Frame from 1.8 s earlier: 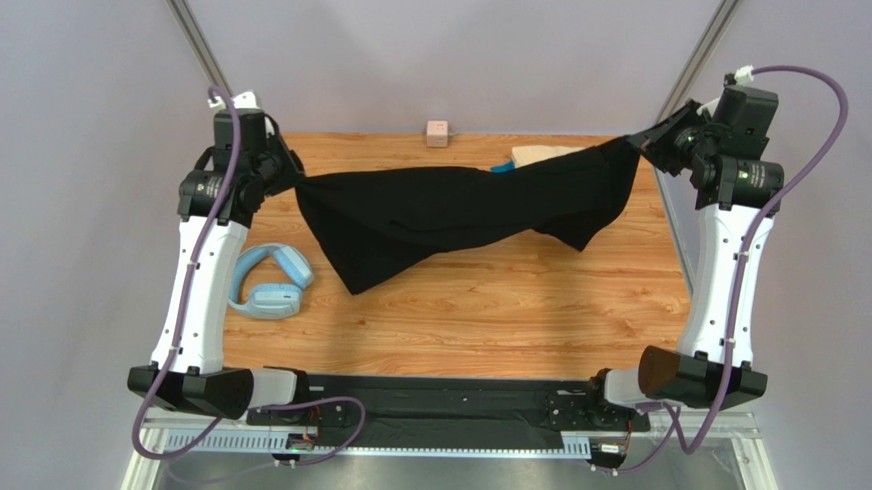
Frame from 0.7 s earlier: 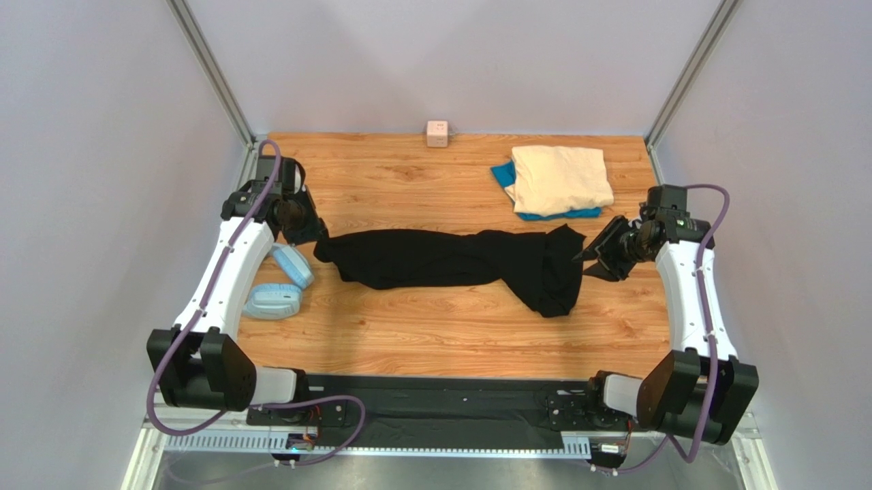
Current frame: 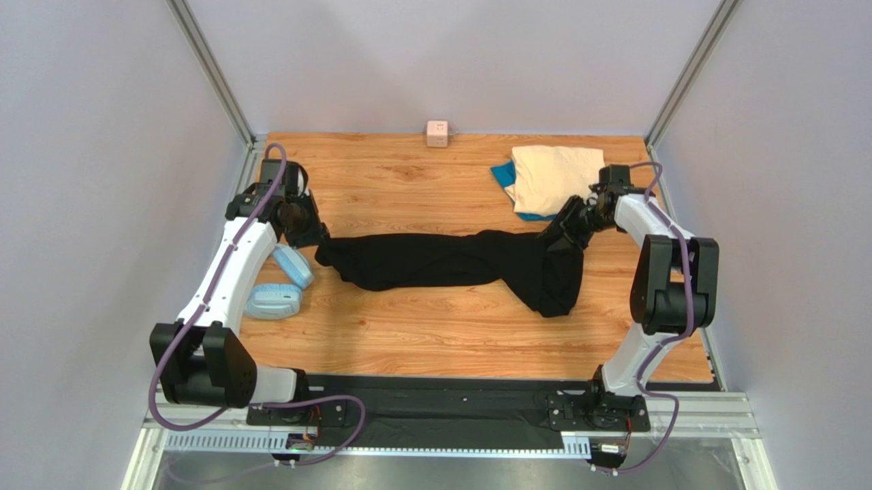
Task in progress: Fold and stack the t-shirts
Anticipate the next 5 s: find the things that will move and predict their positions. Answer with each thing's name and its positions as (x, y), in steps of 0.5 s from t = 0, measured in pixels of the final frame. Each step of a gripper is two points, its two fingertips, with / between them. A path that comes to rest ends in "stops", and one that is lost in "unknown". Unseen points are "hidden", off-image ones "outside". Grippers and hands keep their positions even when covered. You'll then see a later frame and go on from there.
black t-shirt: (466, 264) (469, 265) (469, 265) (469, 265) (468, 259) (466, 221) (492, 211) (505, 261) (469, 274) (447, 211) (497, 163)
robot's left gripper: (324, 240)/(324, 240) (324, 246)/(324, 246) (327, 248)/(327, 248) (328, 247)/(328, 247) (328, 238)/(328, 238) (300, 188)/(300, 188) (257, 190)/(257, 190) (190, 202)/(190, 202) (256, 203)/(256, 203) (295, 157)/(295, 157) (289, 116)/(289, 116)
robot's right gripper: (538, 238)/(548, 249) (535, 221)/(545, 231) (537, 226)/(548, 235) (538, 237)/(541, 240) (538, 229)/(538, 229) (590, 126)/(590, 126) (662, 101)/(662, 101) (752, 130)/(752, 130) (658, 88)/(658, 88) (582, 40)/(582, 40) outside

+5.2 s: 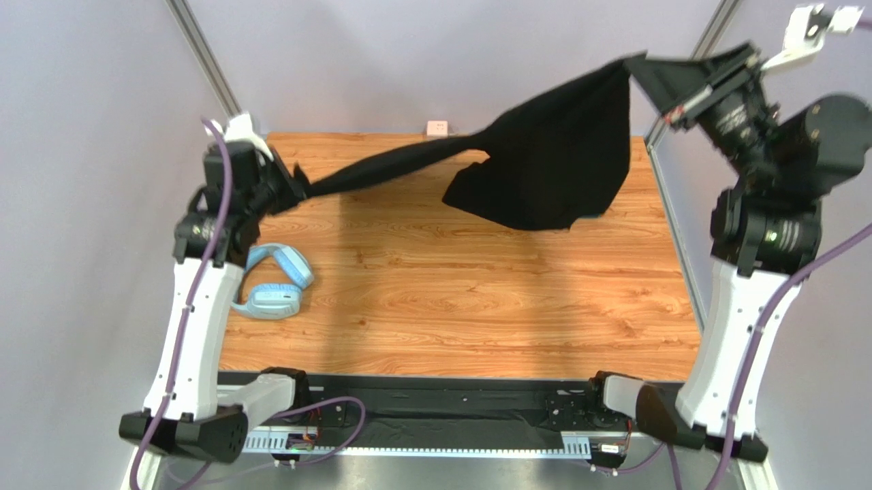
black t-shirt: (529, 157) (434, 259) (439, 272) (439, 280) stops
robot's left gripper: (302, 184)/(302, 184) (312, 283)/(312, 283) (316, 294)/(324, 290) (312, 253)/(329, 243) (353, 217)/(367, 209) (379, 242)/(393, 236) (380, 246)/(394, 240) (380, 246)/(393, 241) (375, 253)/(390, 248) stops
robot's right gripper: (632, 59)/(632, 59) (556, 259)/(556, 259) (551, 290)/(554, 297) (558, 242)/(565, 254) (562, 207)/(572, 224) (550, 228)/(562, 246) (550, 243)/(550, 243) (542, 236)/(552, 246) (556, 218)/(570, 233) (552, 237)/(555, 240) (528, 230)/(528, 230)

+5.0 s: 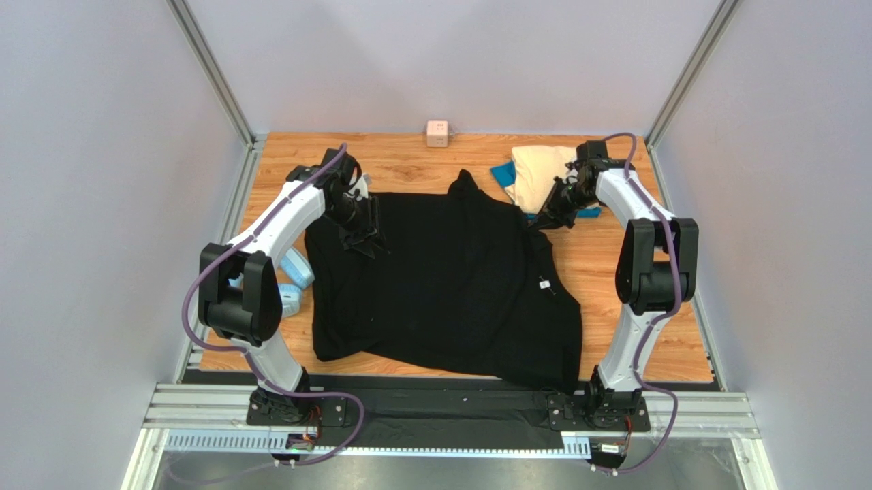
robot's right gripper: (530, 229)/(530, 229) (500, 285)/(500, 285) (484, 265)/(495, 267) (459, 216)/(474, 221) (457, 222)/(466, 226) (466, 230)/(466, 230) (481, 210)/(481, 210) (516, 255)/(516, 255) (510, 250)/(526, 255) (529, 249)/(545, 255) (527, 255)/(544, 261)

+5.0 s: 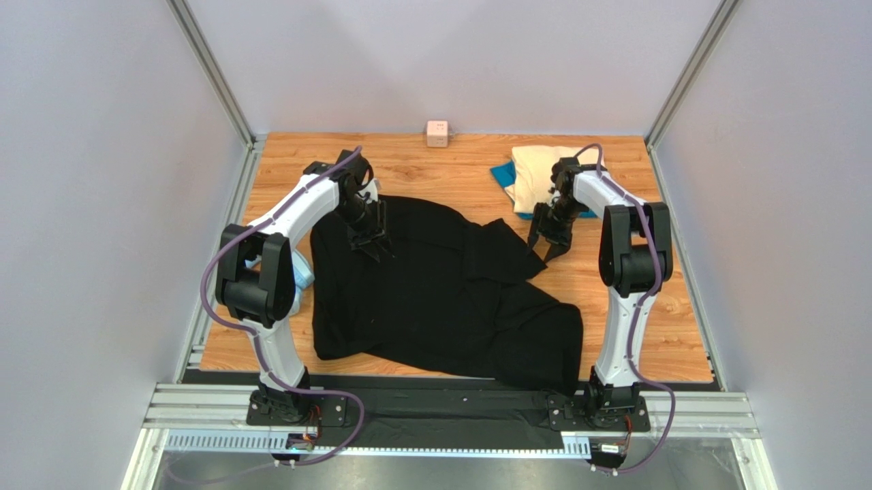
robot's left gripper: (381, 259)/(394, 255) (381, 259)/(393, 255) (379, 258)/(392, 254) (351, 207)/(366, 200) (337, 206)/(350, 197) (340, 199)/(351, 189) (340, 194)/(350, 184) (344, 194)/(348, 191) (349, 196)/(349, 196) (349, 187)/(349, 187) (331, 178)/(331, 178)
robot's right gripper: (527, 255)/(544, 261) (525, 262)/(539, 265) (529, 263)/(529, 263) (548, 235)/(548, 235) (542, 236)/(542, 236) (547, 271)/(547, 271) (535, 282)/(535, 282) (535, 284)/(535, 284) (537, 284)/(537, 284) (538, 284)/(538, 284) (565, 254)/(565, 254)

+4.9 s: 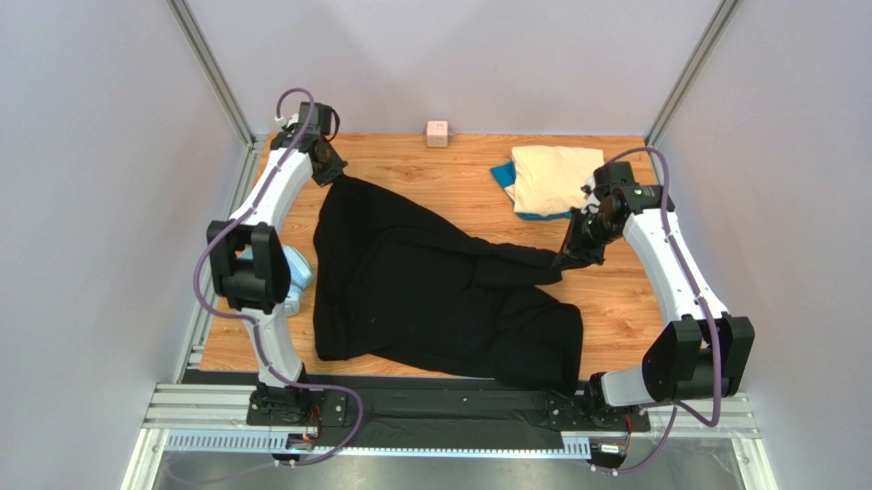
black t-shirt: (431, 293) (459, 270) (485, 241) (478, 231) (485, 256) (460, 276) (446, 275) (442, 286) (442, 281) (434, 267) (431, 268)
robot's left gripper: (336, 177)/(336, 177) (311, 179)/(311, 179) (290, 159)/(290, 159) (237, 190)/(237, 190) (207, 203)/(207, 203) (259, 211)/(259, 211) (284, 200)/(284, 200) (308, 216)/(308, 216) (317, 206)/(317, 206) (318, 173)/(318, 173) (320, 186)/(320, 186)
robot's right gripper: (555, 268)/(555, 268) (601, 178)/(601, 178) (623, 122)/(623, 122) (666, 111)/(666, 111) (732, 135)/(732, 135) (679, 121)/(679, 121) (625, 160)/(625, 160) (589, 189)/(589, 189) (576, 176)/(576, 176) (567, 157)/(567, 157) (548, 165)/(548, 165)

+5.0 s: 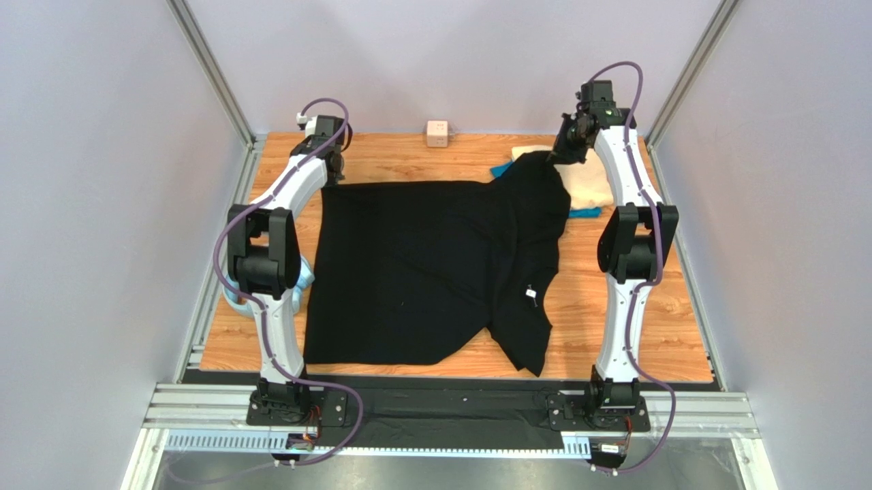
black t-shirt: (431, 268) (431, 279) (428, 288) stops
robot's left gripper: (320, 183)/(320, 183) (315, 210)/(315, 210) (312, 224)/(312, 224) (310, 224)/(310, 224) (314, 244)/(314, 244) (305, 233)/(313, 232) (329, 230)/(335, 228) (331, 246)/(333, 245) (326, 246)/(326, 246) (323, 246)/(324, 246) (322, 232)/(323, 232)
robot's right gripper: (550, 162)/(550, 162) (549, 192)/(549, 192) (553, 224)/(553, 224) (557, 231)/(557, 231) (554, 239)/(554, 239) (552, 231)/(562, 235) (491, 203)/(500, 206) (471, 235)/(473, 236) (474, 235)/(474, 235) (473, 232)/(479, 234) (516, 204)/(527, 209)

